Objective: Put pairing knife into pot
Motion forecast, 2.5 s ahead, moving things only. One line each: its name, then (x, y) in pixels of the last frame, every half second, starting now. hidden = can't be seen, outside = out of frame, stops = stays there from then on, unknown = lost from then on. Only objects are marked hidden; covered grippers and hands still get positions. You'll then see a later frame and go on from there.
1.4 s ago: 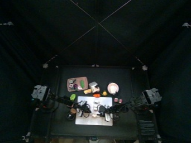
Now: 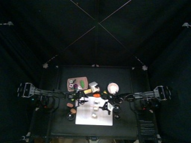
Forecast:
paring knife: (97, 107) (103, 100) (109, 94) (113, 89) stops
robot's left gripper: (87, 100) (84, 100) stops
robot's right gripper: (104, 108) (107, 102) (113, 95) (118, 91) (118, 90) (117, 90)

